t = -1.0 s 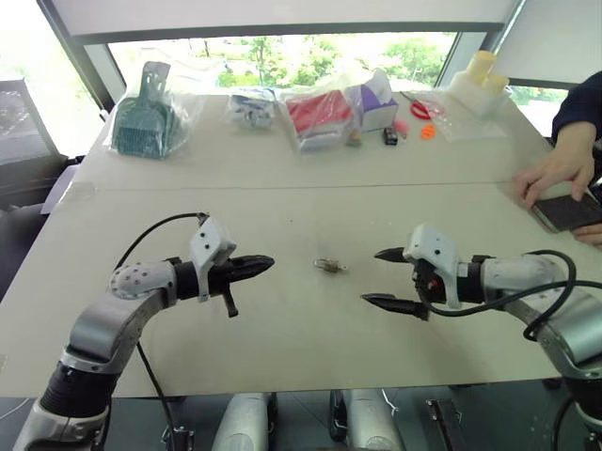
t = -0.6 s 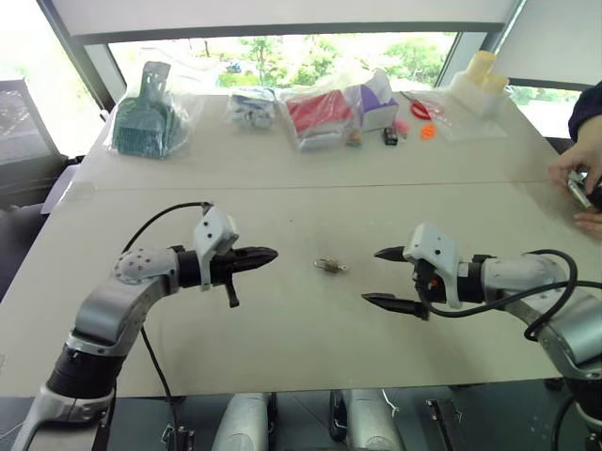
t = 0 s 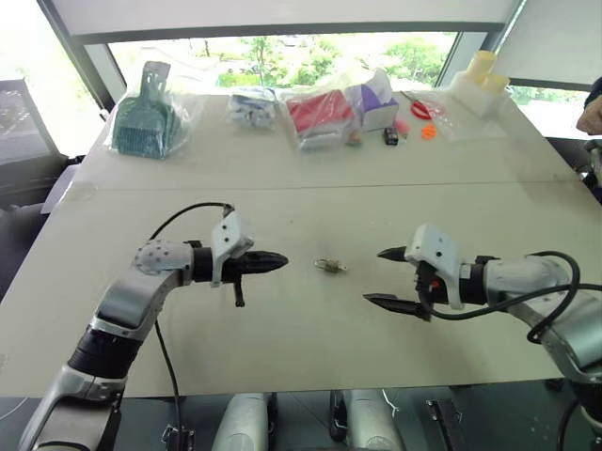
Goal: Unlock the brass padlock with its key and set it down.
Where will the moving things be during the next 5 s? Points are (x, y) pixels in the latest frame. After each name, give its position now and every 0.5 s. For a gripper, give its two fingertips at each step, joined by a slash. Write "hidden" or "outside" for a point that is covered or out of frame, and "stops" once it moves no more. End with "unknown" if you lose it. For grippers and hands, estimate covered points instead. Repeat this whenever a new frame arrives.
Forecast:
brass padlock: (328, 266) (333, 266) (333, 266) (335, 267) (320, 261) (301, 254) (300, 252) (298, 249) stops
small silver key: (343, 268) (348, 269) (348, 269) (349, 269) (335, 262) (317, 254) (316, 252) (313, 249) stops
left gripper: (288, 258)/(288, 261) (314, 243)/(320, 284) (336, 253)/(333, 290) (338, 260)/(339, 276) (324, 255)/(326, 268) (305, 248)/(307, 262) (304, 246)/(306, 260) (301, 243)/(303, 257) (299, 240)/(301, 255) (298, 239)/(299, 255) (295, 241)/(296, 253)
right gripper: (377, 255)/(363, 295) (383, 254)/(366, 296) (386, 257)/(365, 299) (389, 257)/(367, 299) (356, 240)/(341, 285) (321, 229)/(316, 264) (312, 248)/(312, 252) (311, 237)/(315, 257) (310, 226)/(317, 262) (293, 226)/(300, 257) (294, 230)/(301, 254)

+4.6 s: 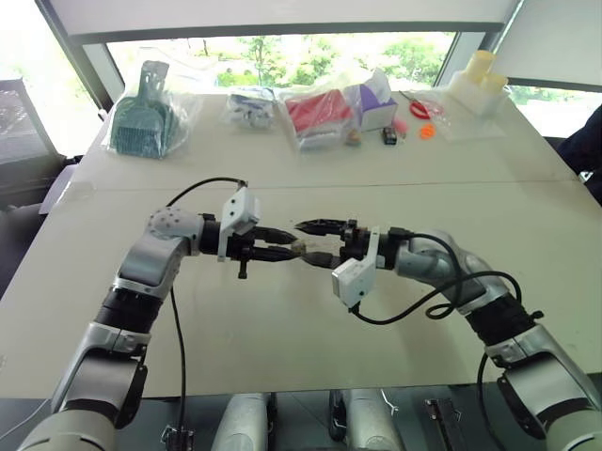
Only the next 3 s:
brass padlock: (295, 246) (296, 246) (296, 246) (296, 246) (307, 249) (317, 251) (325, 255)
small silver key: (310, 244) (311, 245) (312, 245) (312, 245) (322, 251) (333, 257) (340, 260)
left gripper: (298, 239)/(299, 255) (294, 241)/(295, 253) (290, 243)/(290, 251) (288, 246)/(288, 250) (284, 256)/(284, 260) (281, 266)/(281, 269) (278, 272)/(278, 274)
right gripper: (293, 226)/(301, 256) (294, 231)/(301, 253) (295, 235)/(300, 250) (296, 239)/(300, 248) (306, 234)/(311, 255) (317, 229)/(322, 262) (332, 230)/(337, 271)

